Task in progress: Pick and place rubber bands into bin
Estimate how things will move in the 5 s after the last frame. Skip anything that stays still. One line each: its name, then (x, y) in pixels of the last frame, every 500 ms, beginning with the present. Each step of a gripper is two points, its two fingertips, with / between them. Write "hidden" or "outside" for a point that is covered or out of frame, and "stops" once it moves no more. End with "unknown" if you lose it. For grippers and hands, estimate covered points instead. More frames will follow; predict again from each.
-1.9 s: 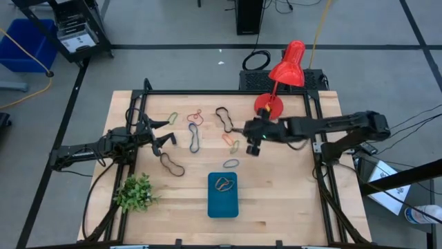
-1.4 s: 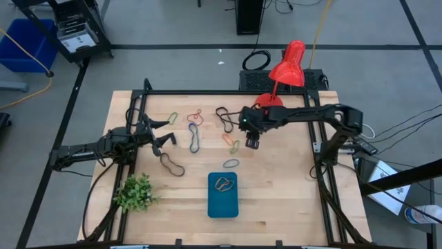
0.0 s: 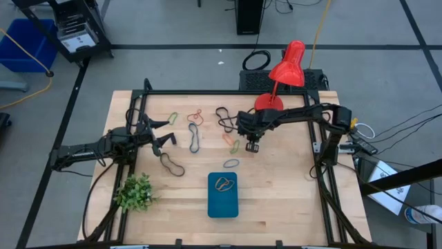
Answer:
beige rubber band: hidden (234, 142) (226, 159) (220, 175) (220, 186) (223, 188) (224, 190) (224, 192) (222, 198) stops
robot's right gripper: (249, 138)/(249, 138) (237, 136)/(237, 136) (227, 145)/(227, 145) (216, 180)/(216, 180) (217, 190)/(217, 190) (224, 190)/(224, 190) (224, 190)/(224, 190) (225, 196)/(225, 193) (227, 194)/(227, 186) (229, 177)/(228, 168) (230, 143)/(231, 137)

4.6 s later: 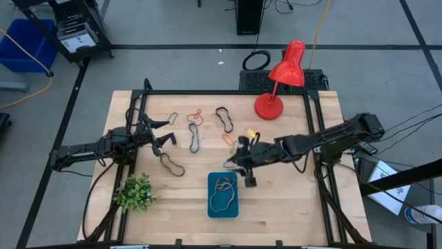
orange rubber band: (228, 140) (228, 140) (228, 140) (228, 140) (228, 140) (228, 138) (227, 131) (222, 159) (220, 174) (219, 186) (222, 183)
robot's right gripper: (228, 168)/(227, 160) (230, 142)/(231, 136) (234, 144)/(234, 139) (233, 145)/(233, 140) (233, 143)/(233, 140) (233, 141)/(233, 141) (229, 132)/(229, 132) (226, 161)/(226, 161) (222, 188)/(222, 188) (223, 190)/(223, 190) (228, 186)/(228, 186)

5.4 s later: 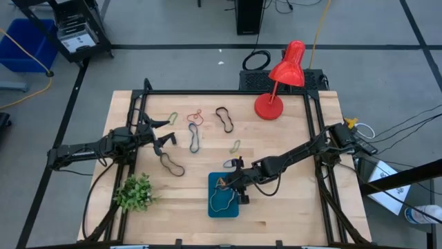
green rubber band: (235, 147) (235, 147) (235, 147) (235, 147) (235, 147) (235, 147) (235, 147) (234, 144) (229, 131) (225, 151) (222, 170)
robot's right gripper: (228, 186)/(227, 185) (228, 189)/(227, 182) (231, 176)/(230, 166) (234, 145)/(235, 137) (237, 142)/(235, 136) (239, 147)/(237, 141) (239, 146)/(238, 144) (237, 141)/(237, 141) (229, 136)/(229, 136) (227, 161)/(227, 161) (221, 184)/(221, 184)

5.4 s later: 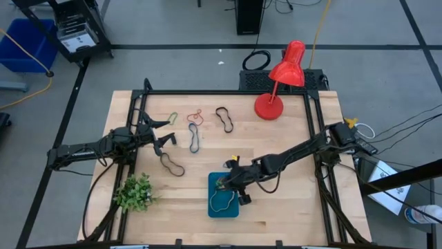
green rubber band: (220, 185) (221, 189) (222, 192) stops
dark brown rubber band: (172, 165) (172, 165) (172, 165) (172, 165) (172, 165) (172, 165) (172, 165) (172, 165) hidden (181, 165) (182, 153)
robot's left gripper: (170, 122)/(174, 133) (170, 122)/(174, 133) (170, 122)/(174, 133) (171, 123)/(174, 135) (174, 130)/(175, 142) (181, 149)/(180, 157) (178, 164)/(177, 169) (178, 163)/(177, 168) (183, 164)/(183, 164) (187, 160)/(187, 160) (187, 149)/(187, 149)
robot's right gripper: (225, 189)/(225, 189) (226, 188)/(226, 188) (226, 189)/(226, 187) (233, 184)/(231, 177) (256, 169)/(255, 161) (264, 165)/(263, 157) stops

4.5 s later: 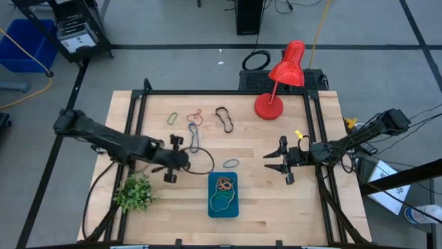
dark brown rubber band: (181, 165) (182, 153) (199, 177) (212, 192) (220, 195) (222, 196) (222, 194) stops
robot's left gripper: (187, 160)/(187, 160) (187, 149)/(187, 149) (205, 170)/(205, 170) (219, 186)/(219, 187) (224, 191)/(224, 191) (224, 189)/(223, 191) (225, 186)/(224, 188) (225, 186)/(224, 188) (225, 185)/(225, 188) (212, 170)/(209, 180) (190, 158)/(188, 168)

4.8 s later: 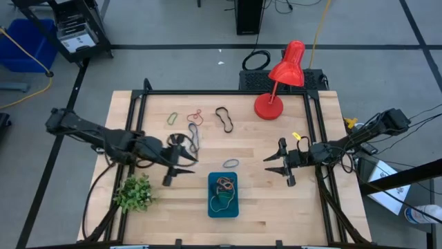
light blue rubber band: (231, 163) (231, 163) (231, 163) (231, 162) (232, 161) (232, 160) (233, 160) (237, 152) (235, 162) (225, 186) (220, 193)
robot's left gripper: (197, 161)/(195, 171) (187, 156)/(185, 167) (188, 152)/(186, 163) (188, 152)/(186, 163) (188, 149)/(187, 159) (188, 145)/(188, 156) stops
robot's right gripper: (265, 168)/(263, 161) (265, 168)/(263, 161) (249, 156)/(250, 149) (242, 161)/(242, 155) (236, 161)/(236, 155) (236, 160)/(236, 155) (238, 158)/(238, 157) (238, 150)/(238, 150) (237, 152)/(237, 152) (224, 182)/(224, 182) (225, 186)/(225, 186)

